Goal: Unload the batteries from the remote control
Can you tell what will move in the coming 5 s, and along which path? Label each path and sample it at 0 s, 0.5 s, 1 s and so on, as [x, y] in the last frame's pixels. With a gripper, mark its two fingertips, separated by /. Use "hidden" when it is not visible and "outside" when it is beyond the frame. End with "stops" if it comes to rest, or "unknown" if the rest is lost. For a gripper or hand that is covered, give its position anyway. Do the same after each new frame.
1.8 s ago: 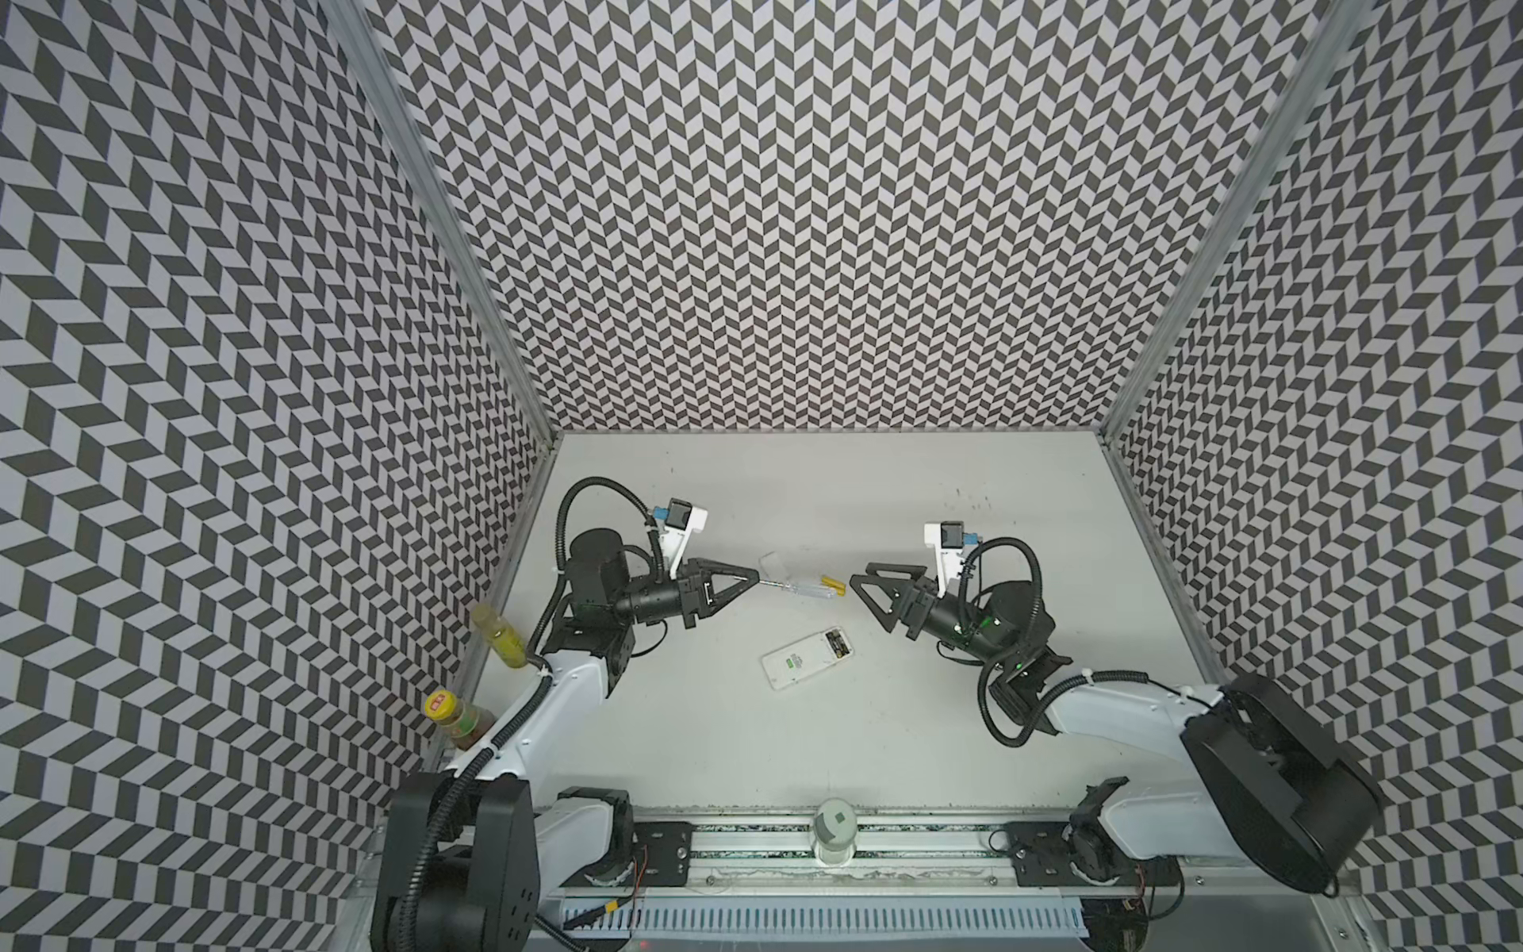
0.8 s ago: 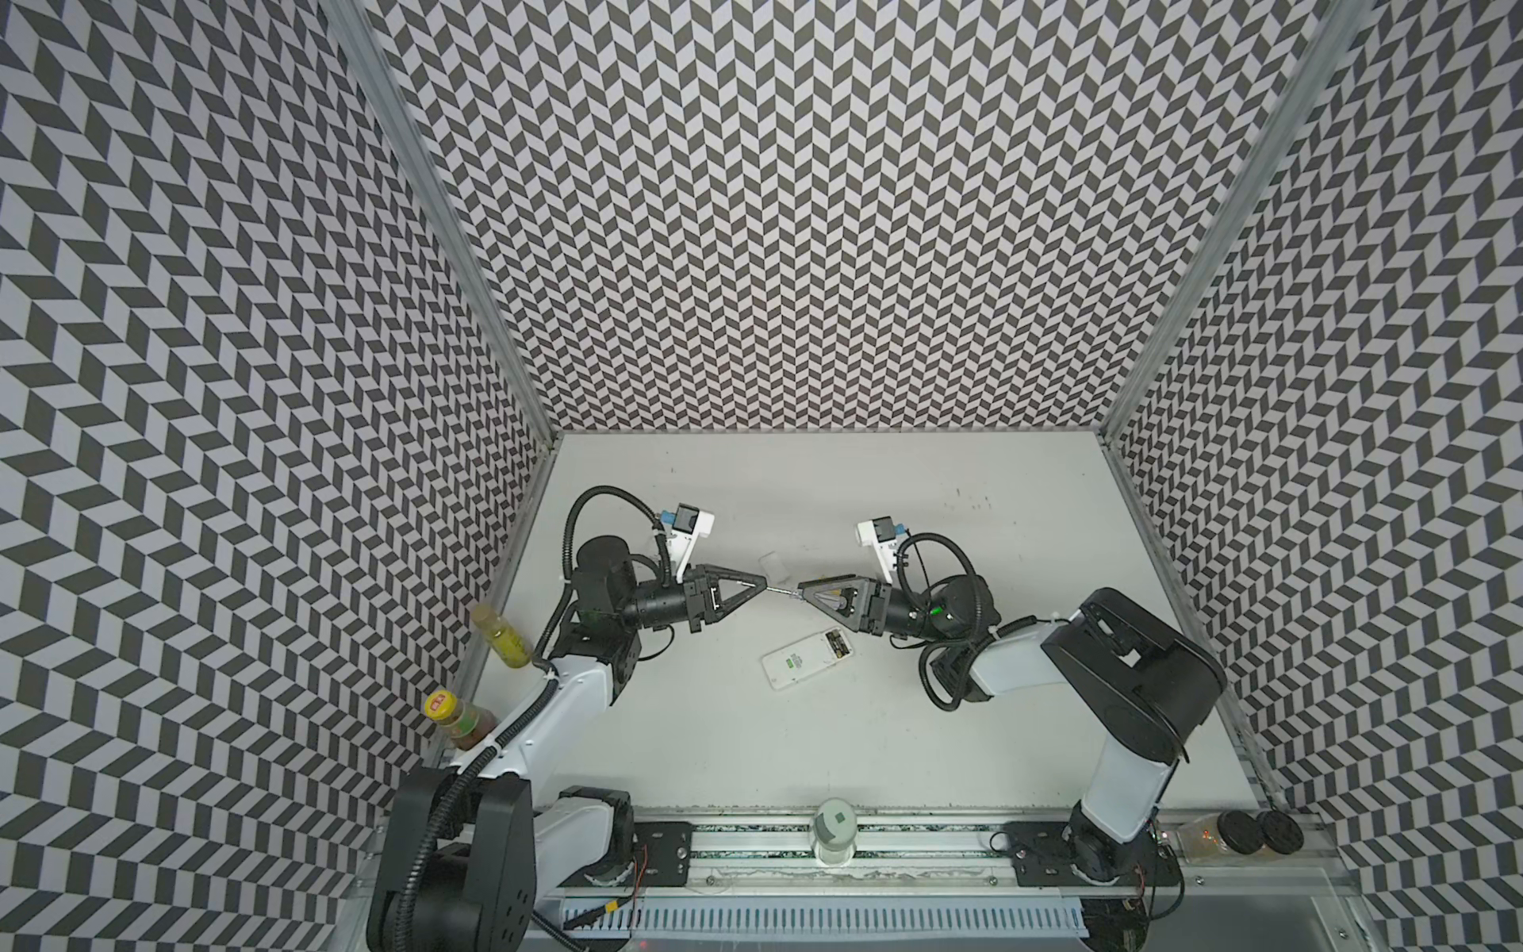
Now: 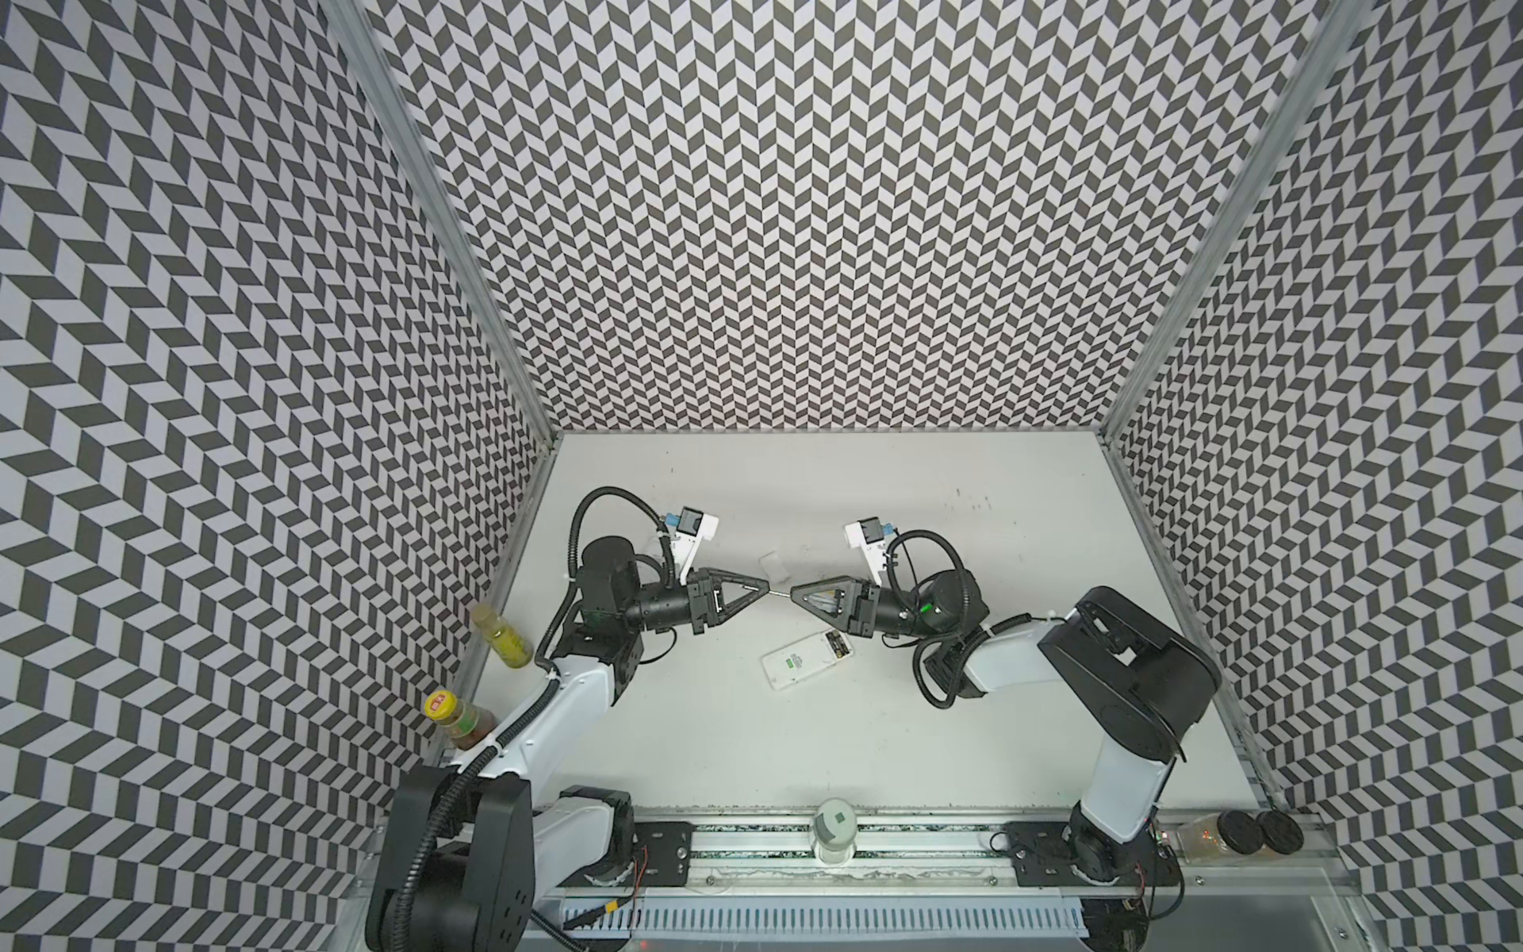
white remote control: [804, 657] [804, 657] [804, 657] [805, 657] [807, 658] [807, 666] [802, 689] stops
clear-handled screwdriver: [809, 593] [816, 585] [876, 582] [914, 585] [924, 591] [913, 618] [894, 668] [887, 700] [882, 710] stops
black battery: [840, 643] [840, 643] [840, 643] [840, 643] [841, 644] [841, 655] [838, 682] [839, 691] stops
black battery: [833, 645] [833, 645] [833, 645] [834, 645] [836, 646] [836, 657] [830, 682] [833, 691] stops
left gripper: [771, 583]/[771, 588] [761, 571]/[769, 588] [772, 606]/[792, 624] [784, 639]/[808, 662] [794, 652]/[818, 685] [803, 657]/[825, 688] [800, 674]/[816, 706] stops
right gripper: [790, 590]/[790, 595] [823, 583]/[823, 588] [878, 578]/[876, 585] [912, 581]/[909, 588] [922, 586]/[919, 594] [915, 616]/[911, 623] [901, 668]/[898, 675] [889, 698]/[887, 705] [882, 708]/[879, 715] stops

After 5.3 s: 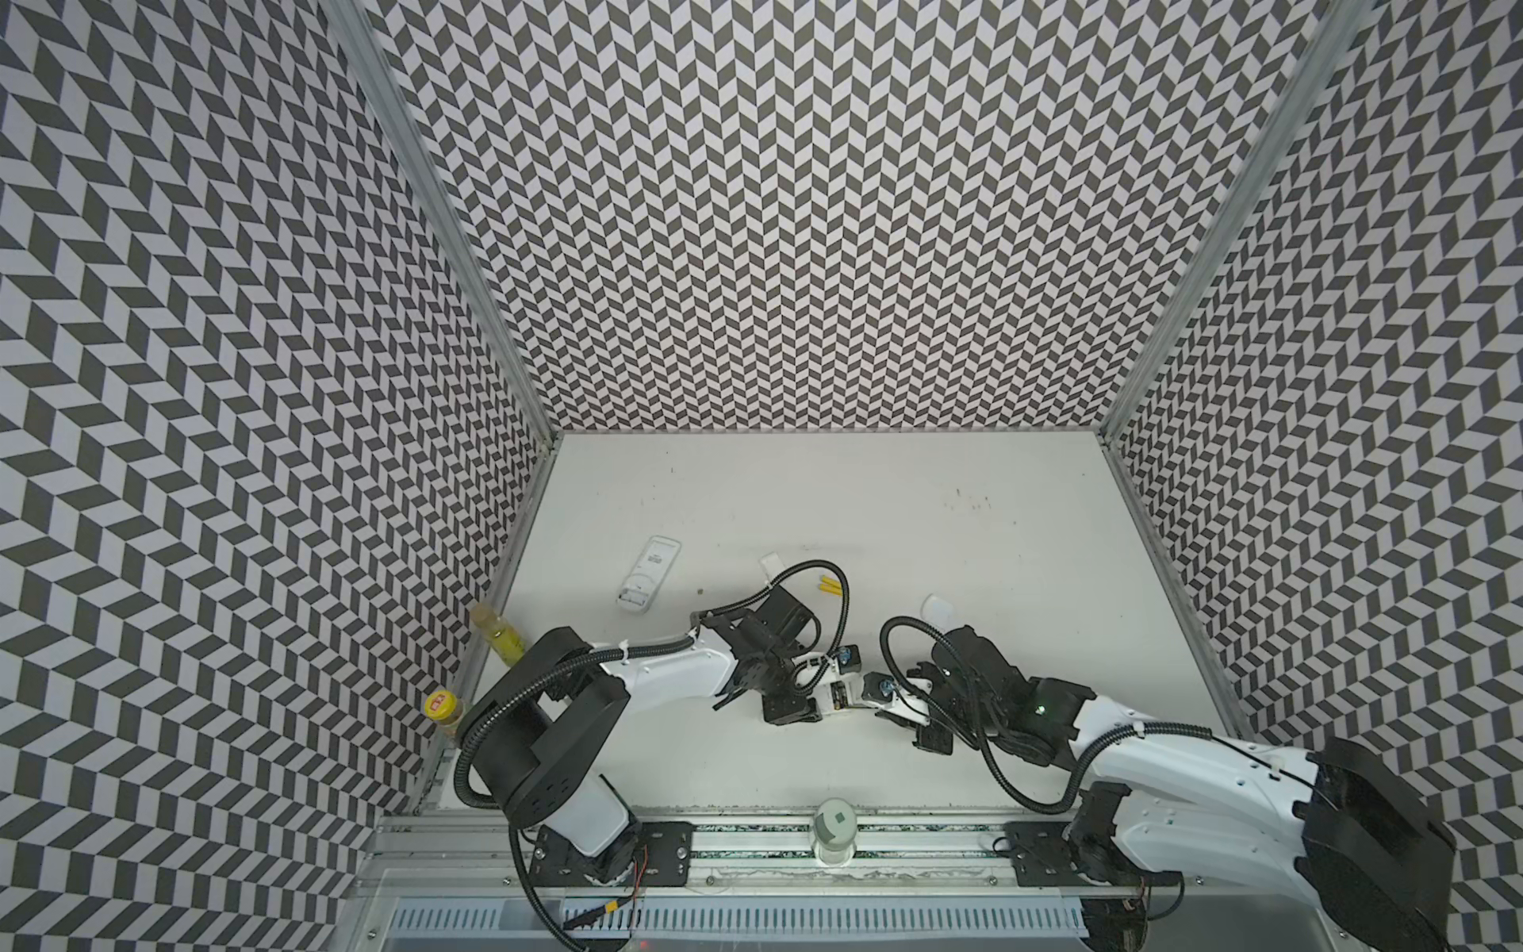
white remote control: [807, 697] [808, 697] [809, 697] [809, 697] [809, 697] [804, 697] [793, 685] [790, 683] [790, 683] [790, 683] [781, 664]
clear-handled screwdriver: [878, 709] [880, 714] [882, 716] [884, 701] [885, 693] [896, 700] [901, 724] [911, 738] [923, 728] [902, 716] [864, 657]
black battery: [842, 695] [844, 695] [845, 695] [846, 695] [866, 700] [876, 709] [876, 717] [876, 719] [871, 704] stops
black battery: [835, 695] [837, 695] [838, 695] [838, 695] [838, 695] [832, 697] [819, 681] [816, 678] [816, 678] [816, 678] [809, 657]
left gripper: [804, 681]/[821, 716] [806, 681]/[823, 716] [807, 681]/[823, 716] [807, 681]/[823, 716] [807, 681]/[823, 716] [802, 681]/[816, 718] [788, 671]/[804, 705] [785, 669]/[802, 702] [785, 669]/[802, 702] [785, 669]/[804, 700] [781, 650]/[800, 683]
right gripper: [878, 707]/[876, 714] [888, 715]/[886, 723] [894, 719]/[891, 726] [895, 702]/[892, 709] [895, 693]/[892, 700] [904, 699]/[902, 707] [904, 721]/[902, 729] [909, 735]/[907, 740] [921, 724]/[919, 731] [911, 716]/[909, 724] [861, 654]/[861, 662]

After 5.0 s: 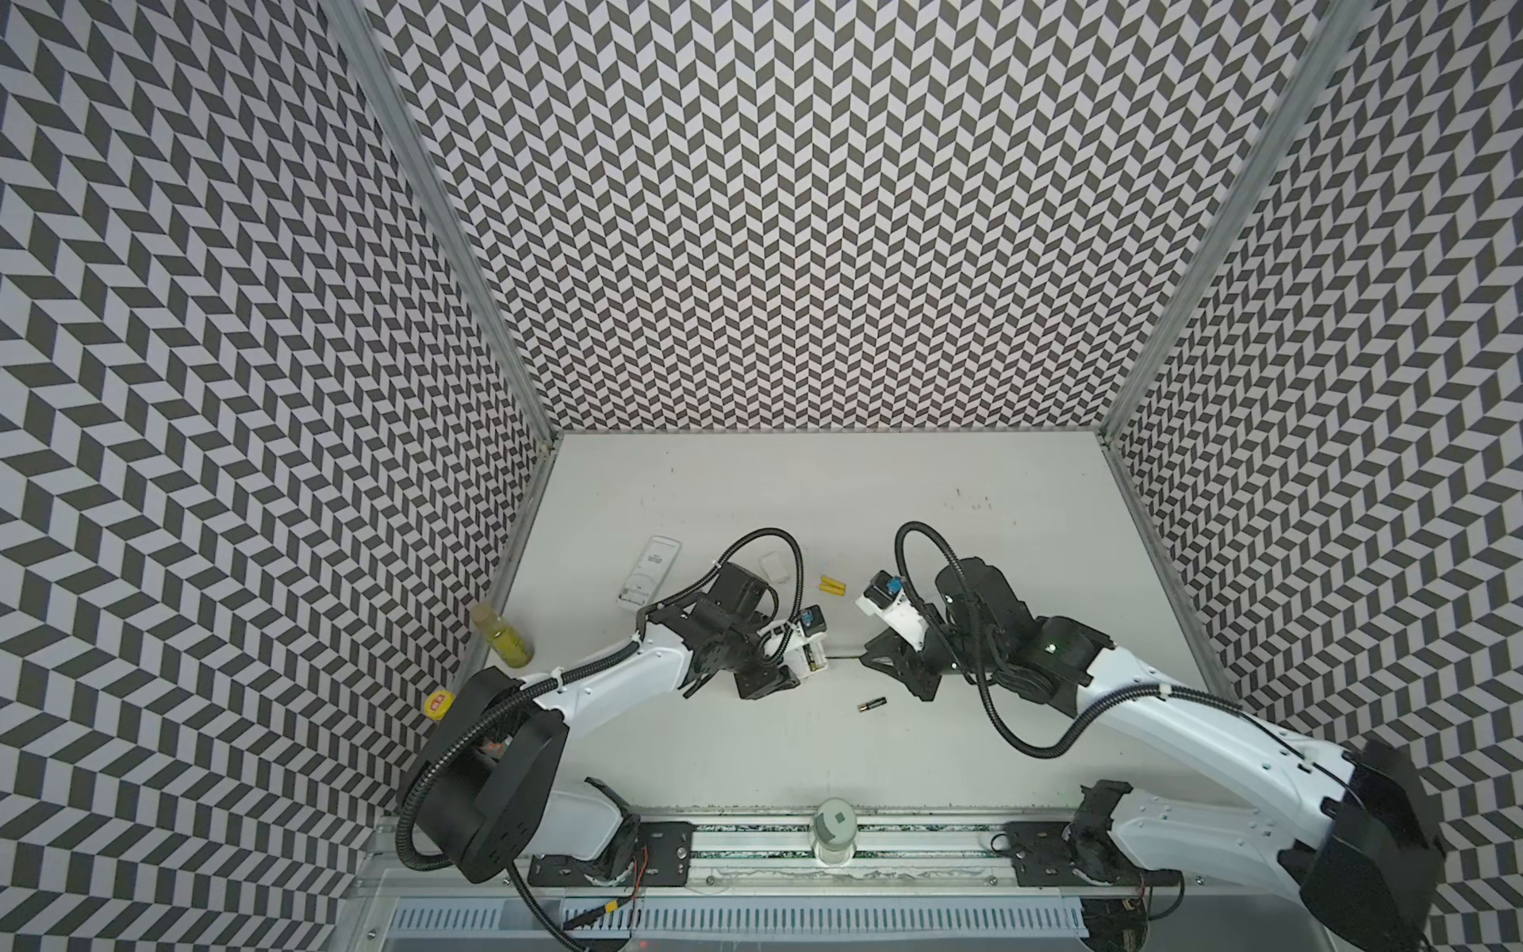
white remote control: [781, 664] [780, 669] [778, 678] [778, 688] stops
left gripper: [781, 650]/[800, 683] [779, 654]/[797, 688] [776, 664]/[792, 697] [779, 674]/[793, 709] [780, 674]/[794, 709] [781, 674]/[795, 709] [787, 675]/[802, 707] stops

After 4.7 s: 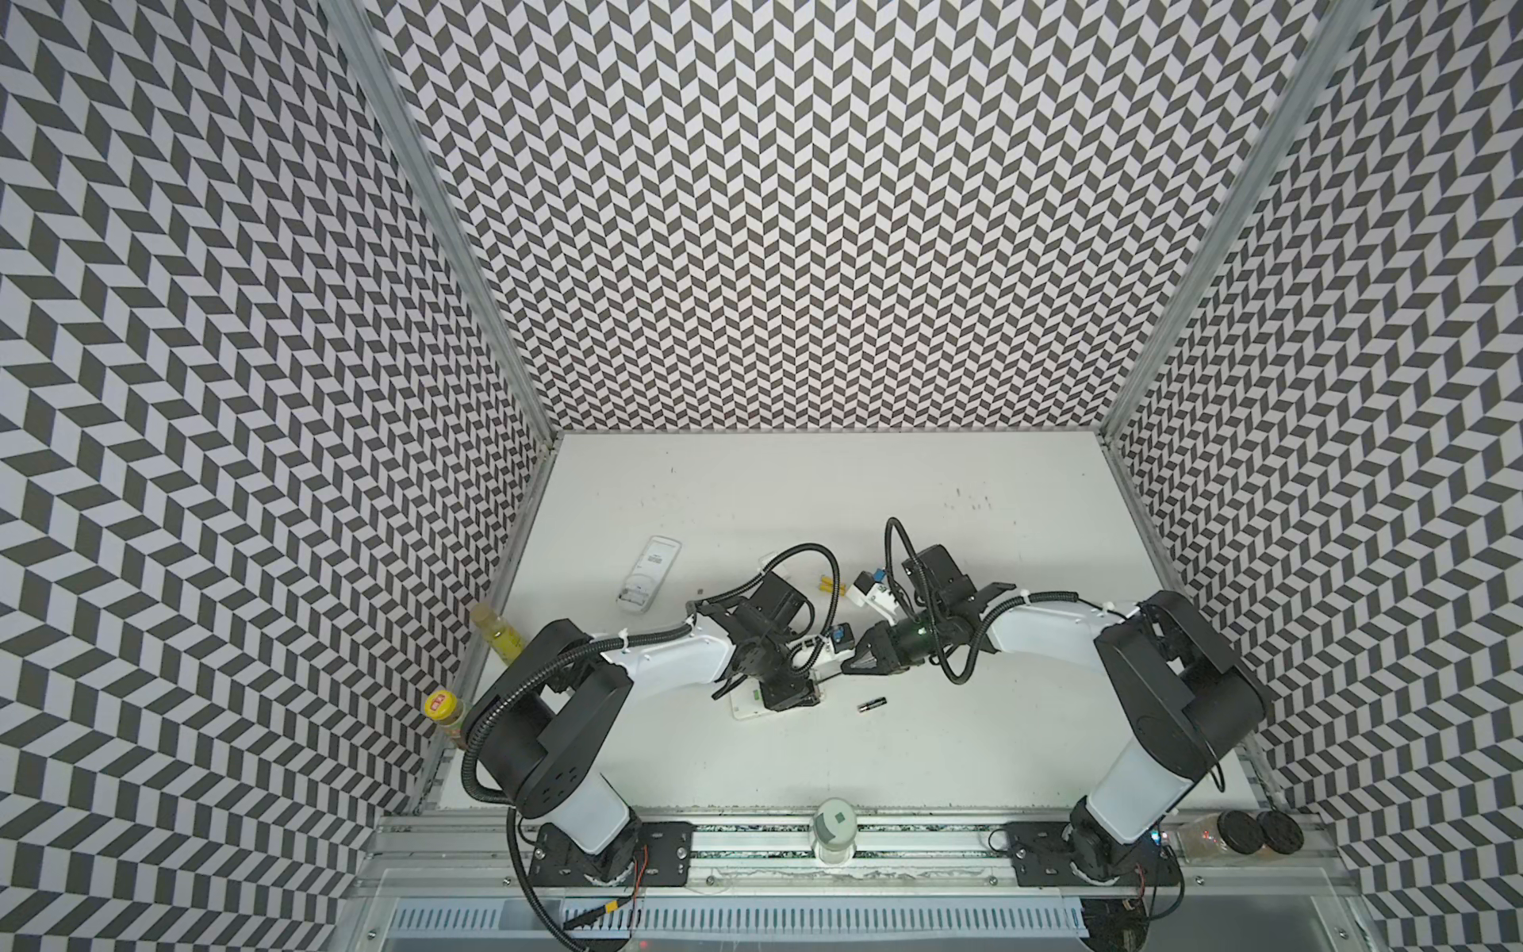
clear-handled screwdriver: [847, 669] [847, 669] [847, 668] [846, 667] [845, 667] [845, 668] [845, 669] [845, 670] [845, 671] [845, 671] [876, 627]
black battery: [804, 685] [804, 685] [804, 685] [804, 685] [804, 685] [804, 685] [804, 685] [804, 685] [804, 685] [804, 683] [803, 635]
left gripper: [800, 674]/[819, 700] [800, 674]/[819, 700] [800, 674]/[818, 700] [800, 674]/[817, 700] [800, 674]/[816, 700] [800, 674]/[816, 700] [800, 674]/[816, 698] [800, 675]/[815, 694] [800, 676]/[814, 690] [800, 674]/[814, 688] [801, 625]/[817, 632]
right gripper: [840, 666]/[842, 674] [840, 666]/[842, 674] [840, 666]/[841, 673] [839, 665]/[840, 672] [838, 664]/[838, 671] [838, 665]/[838, 671] [838, 667]/[838, 672] [838, 668]/[839, 674] [838, 669]/[840, 676] [838, 669]/[840, 676] [874, 622]/[873, 630]

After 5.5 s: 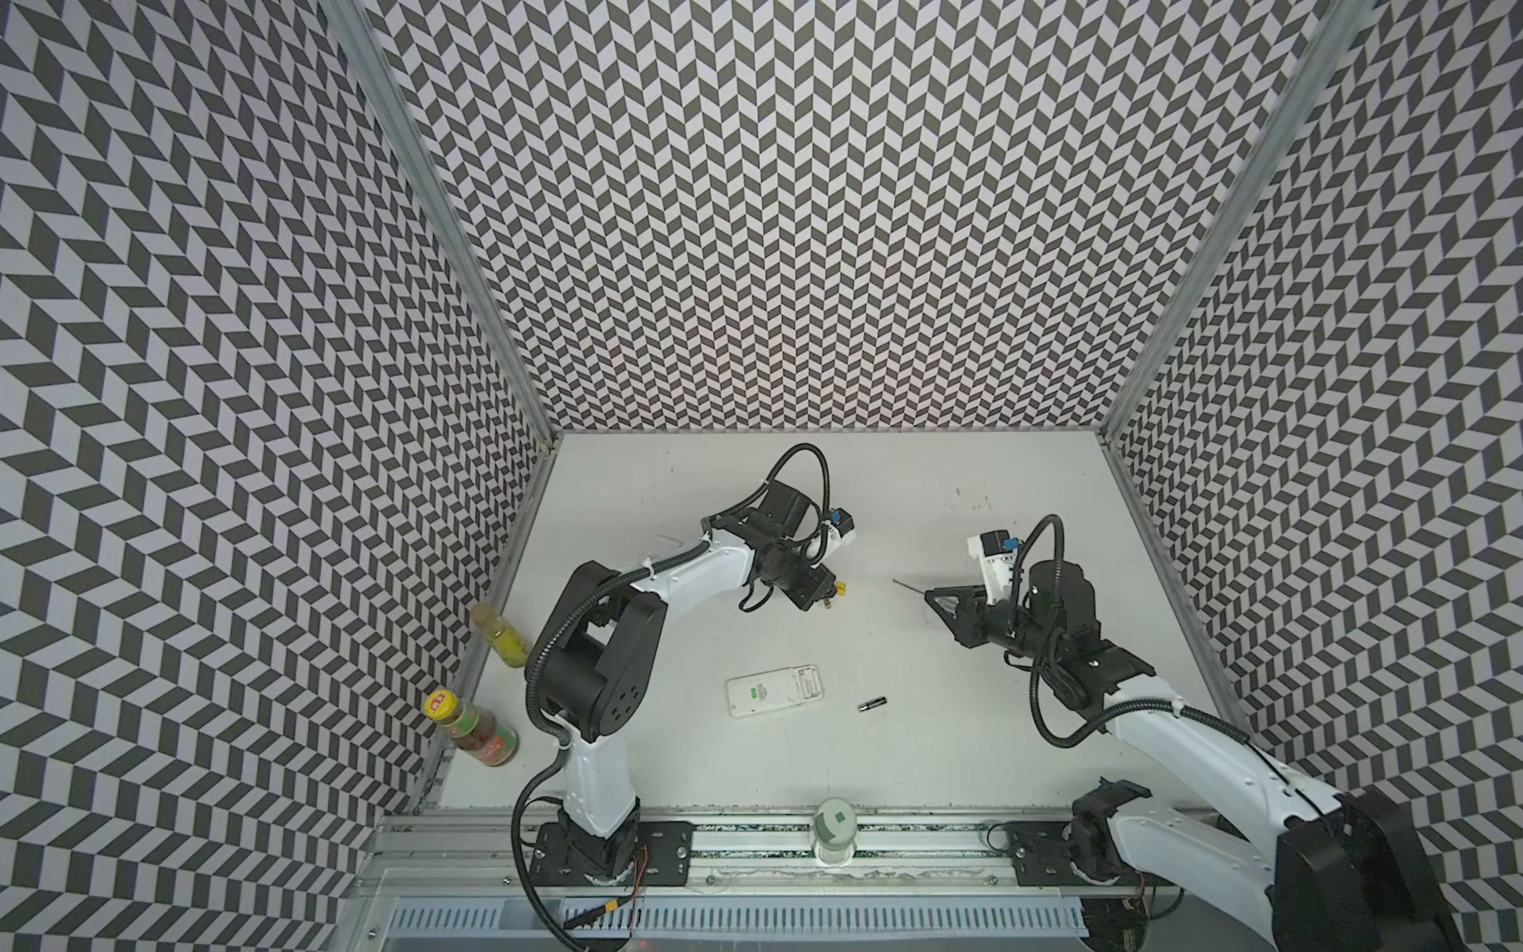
white remote control: [773, 690] [773, 690] [773, 690] [773, 690] [773, 690] [773, 690] [773, 690] [774, 690] [776, 690] [770, 676] [758, 646]
clear-handled screwdriver: [928, 595] [928, 597] [928, 599] [930, 597] [929, 597] [911, 603] [896, 607] stops
left gripper: [819, 585]/[835, 593] [817, 580]/[834, 586] [815, 574]/[833, 580] [804, 582]/[824, 590] [777, 615]/[801, 628] [747, 656]/[775, 675] [725, 687]/[755, 715] [732, 692]/[757, 727] [737, 687]/[758, 720] [739, 671]/[759, 700] [733, 646]/[754, 669]
right gripper: [926, 590]/[923, 597] [925, 592]/[922, 599] [924, 594]/[921, 601] [925, 592]/[922, 599] [925, 590]/[920, 597] [911, 597]/[905, 603] [905, 598]/[895, 603] [924, 585]/[901, 591] [957, 562]/[921, 578] [965, 558]/[927, 585] [976, 558]/[931, 584]

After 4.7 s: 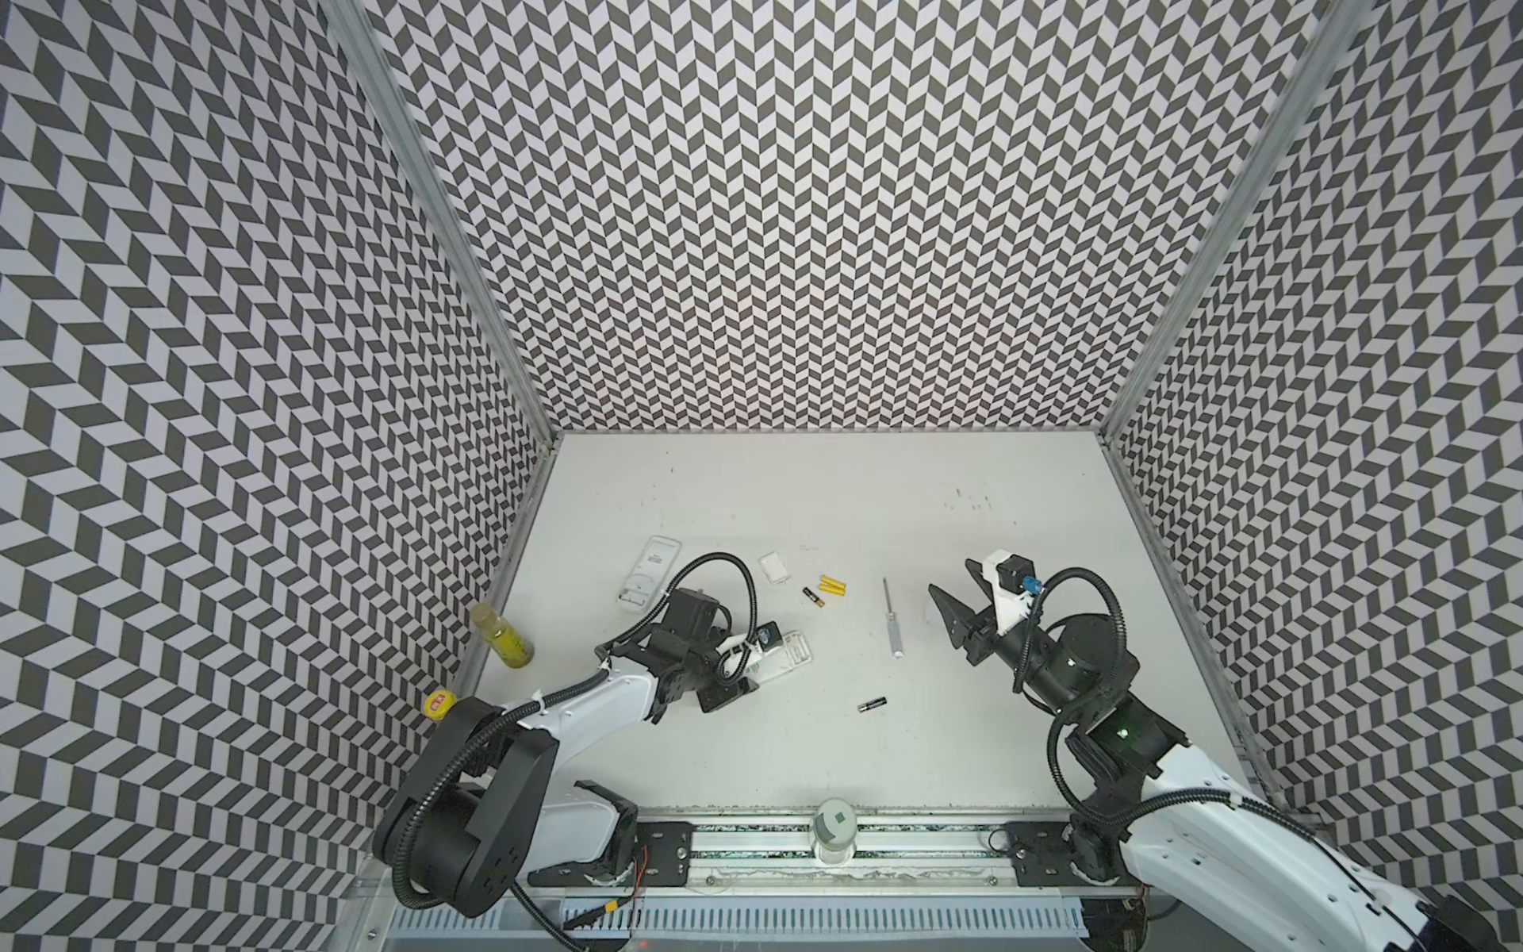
white remote control: [766, 666] [752, 633] stops
left gripper: [738, 662]/[757, 688] [731, 635]/[752, 657] [697, 595]/[725, 597] [671, 568]/[707, 565] [655, 560]/[695, 556] [652, 557]/[693, 553] [652, 557]/[693, 552] [652, 557]/[691, 552] [652, 557]/[690, 552] [657, 574]/[695, 571] [647, 547]/[688, 543]
right gripper: [966, 559]/[928, 585] [983, 557]/[933, 583] [998, 560]/[950, 571] [1020, 555]/[974, 558] [1061, 548]/[1014, 543] [1067, 551]/[1019, 544] stops

